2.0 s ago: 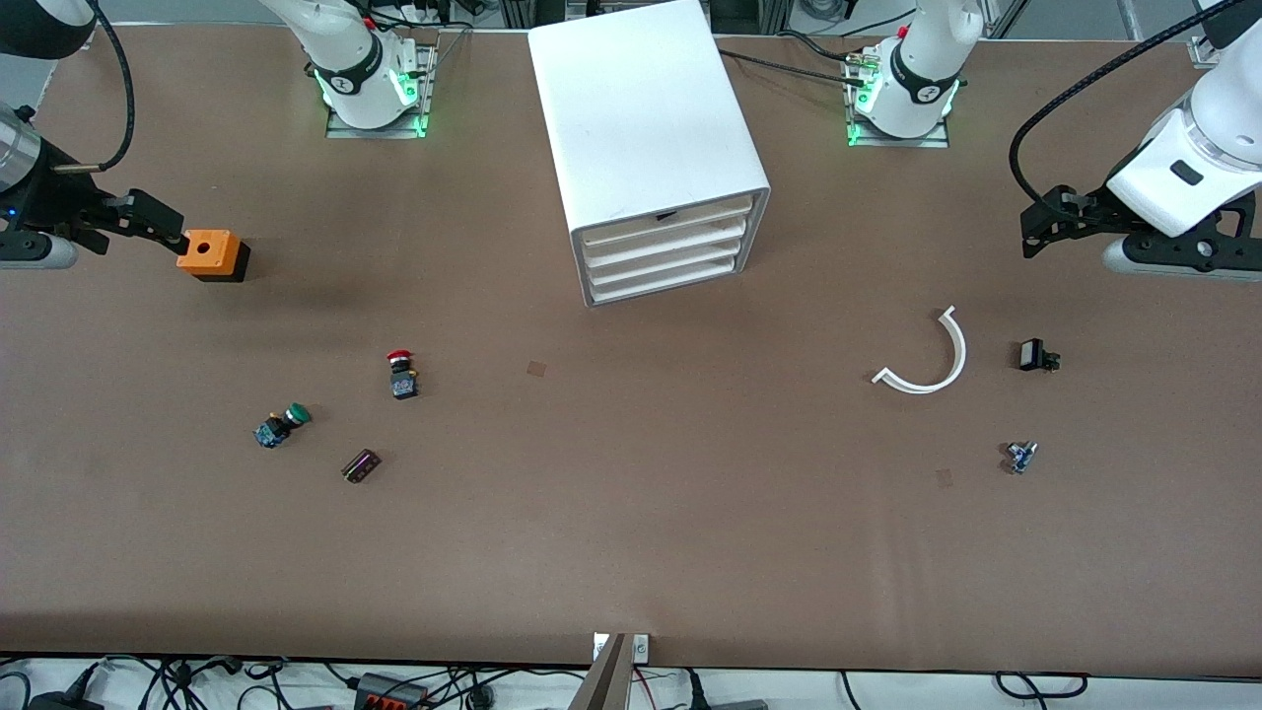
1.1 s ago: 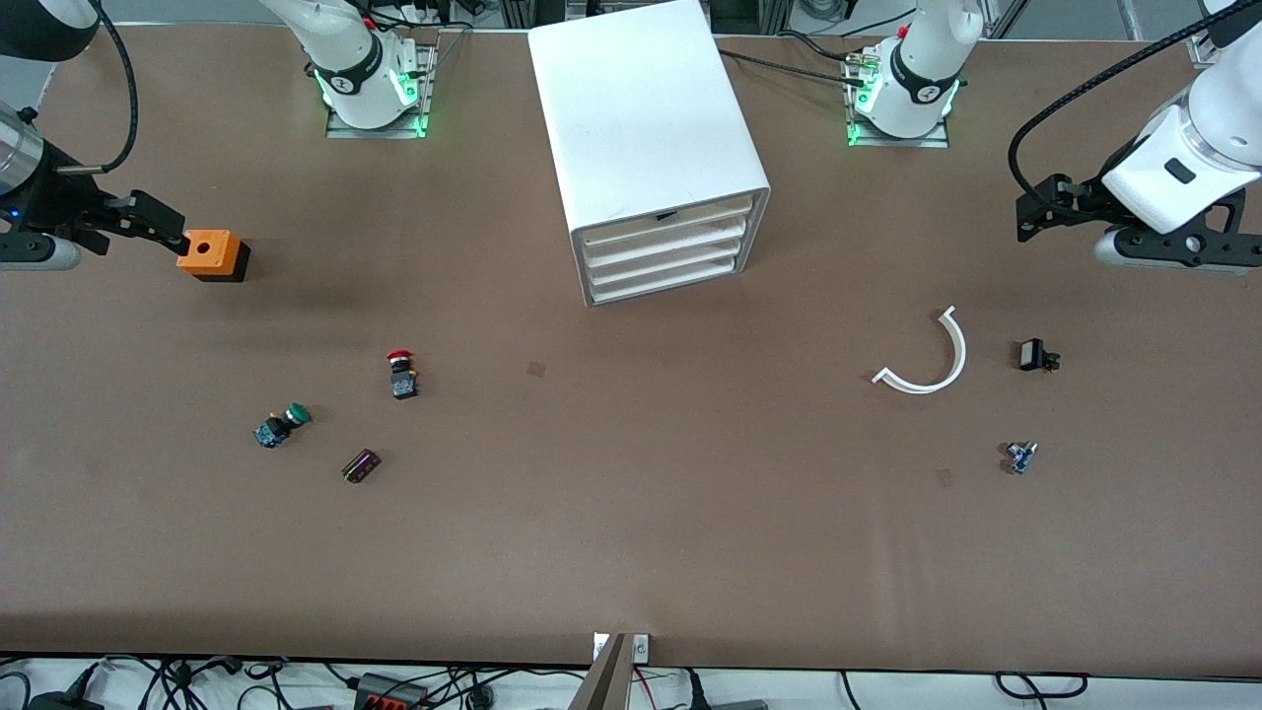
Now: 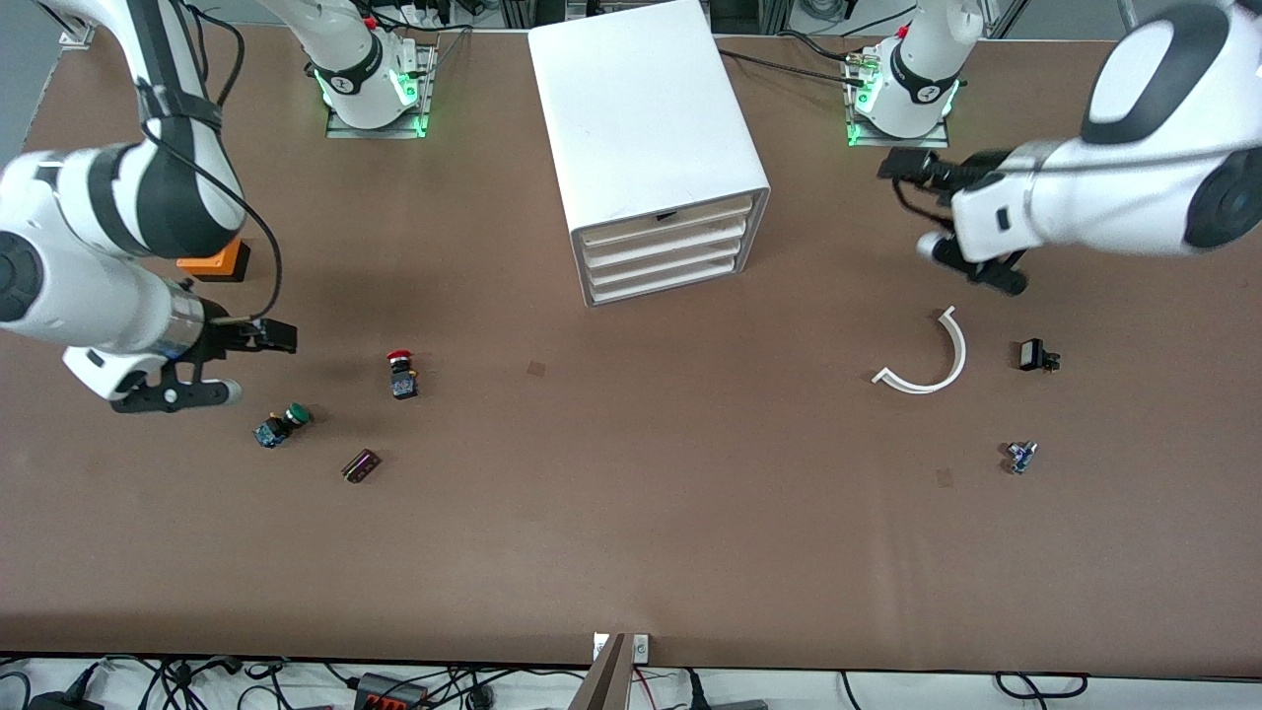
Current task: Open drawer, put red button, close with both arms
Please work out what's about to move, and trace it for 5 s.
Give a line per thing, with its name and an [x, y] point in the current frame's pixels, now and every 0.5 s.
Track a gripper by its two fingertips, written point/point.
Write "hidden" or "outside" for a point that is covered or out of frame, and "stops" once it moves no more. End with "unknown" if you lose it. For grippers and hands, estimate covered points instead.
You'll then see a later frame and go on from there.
red push button: [402, 375] [402, 375] [402, 375] [402, 375] [402, 375] [402, 375] [402, 375] [389, 389] [380, 395] [443, 368] [567, 312]
white cabinet drawer: [647, 144] [647, 144] [647, 144] [647, 144] [647, 144] [647, 144] [656, 178] [667, 222] [670, 239] stops
robot's left gripper: [885, 168]/[940, 195] [791, 255]/[824, 287] [740, 268]/[761, 301] [725, 261]/[744, 296] [700, 240]/[711, 270] [694, 238]/[697, 249] [699, 250]/[700, 256] [723, 305]/[725, 311] [742, 309]/[749, 336] [790, 294]/[815, 329] [879, 302]/[923, 340]
robot's right gripper: [224, 351]/[288, 346] [303, 372]/[361, 361] [352, 386]/[406, 373] [365, 384]/[417, 371] [368, 382]/[419, 369] [380, 379]/[413, 371] [386, 378]/[407, 372] [379, 399]/[402, 393] [349, 402]/[375, 396] [419, 392]/[445, 381] [555, 340]/[581, 328]

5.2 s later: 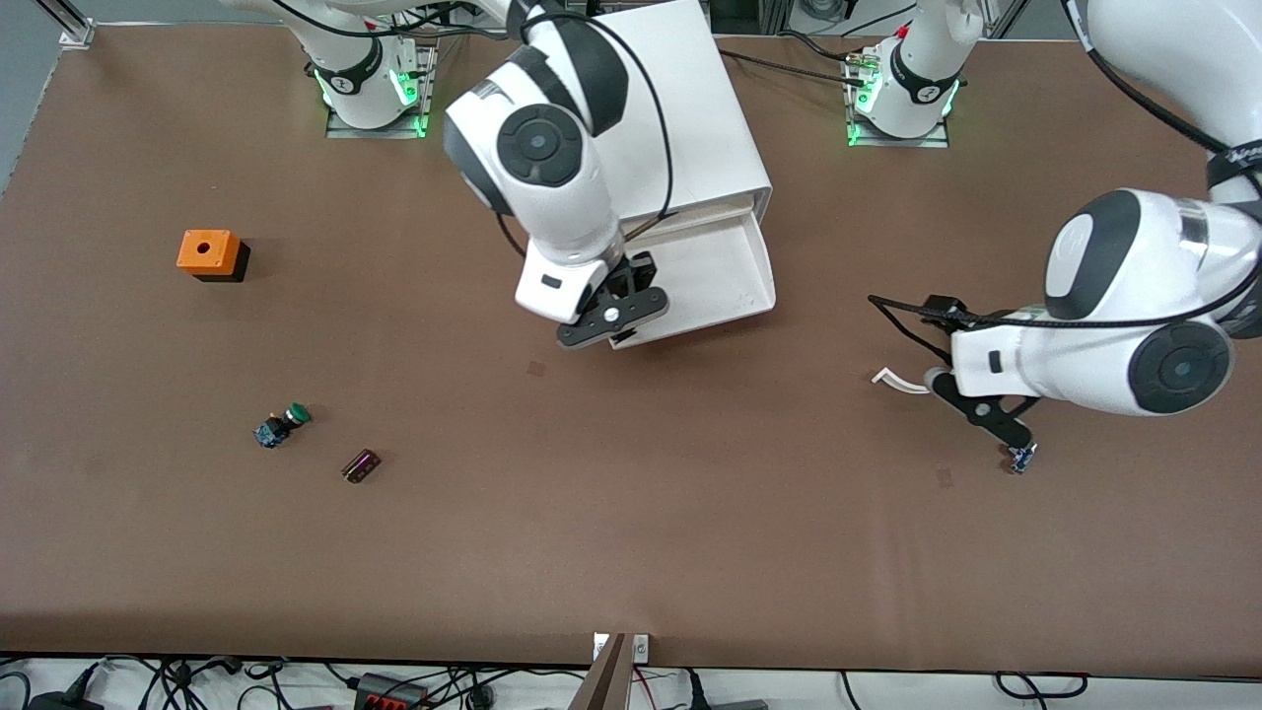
red push button: [625, 284] [648, 281] [670, 278] stops
robot's left gripper: [924, 316]/[977, 354] [1014, 353]/[1082, 388] [1039, 358]/[1112, 392] [1039, 358]/[1112, 392] [1035, 357]/[1108, 392] [1034, 357]/[1106, 392] [1032, 358]/[1105, 391] [956, 372]/[1025, 390] [863, 400]/[928, 404] [741, 395]/[799, 392] [692, 343]/[745, 339]
robot's right gripper: [595, 319]/[622, 308] [648, 302]/[673, 295] [665, 292]/[689, 286] [663, 276]/[687, 270] [652, 280]/[698, 268] [591, 339]/[656, 331] [395, 410]/[463, 409] [251, 407]/[320, 411] [151, 380]/[222, 381] [72, 325]/[150, 323] [96, 291]/[170, 291]

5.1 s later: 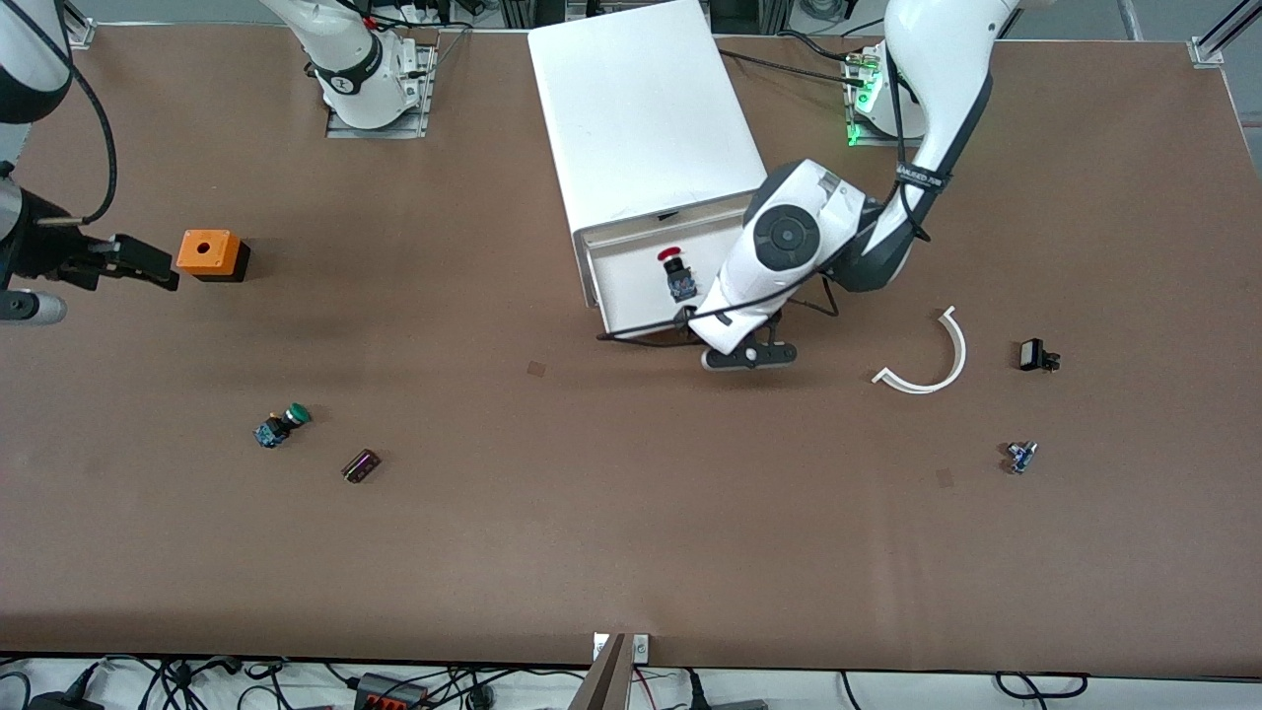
red push button: [678, 274] [665, 227] hidden hidden hidden hidden hidden hidden hidden hidden hidden
white cabinet drawer: [668, 233] [655, 172] [648, 148] stops
robot's left gripper: [689, 333]/[742, 329] [676, 276]/[729, 273] [677, 257]/[729, 254] [676, 257]/[729, 254] [720, 282]/[777, 273] [848, 318]/[913, 317] [956, 321]/[1026, 336] [1039, 261]/[1122, 271] [1029, 265]/[1106, 271] [1027, 244]/[1105, 250] [1026, 241]/[1105, 247]

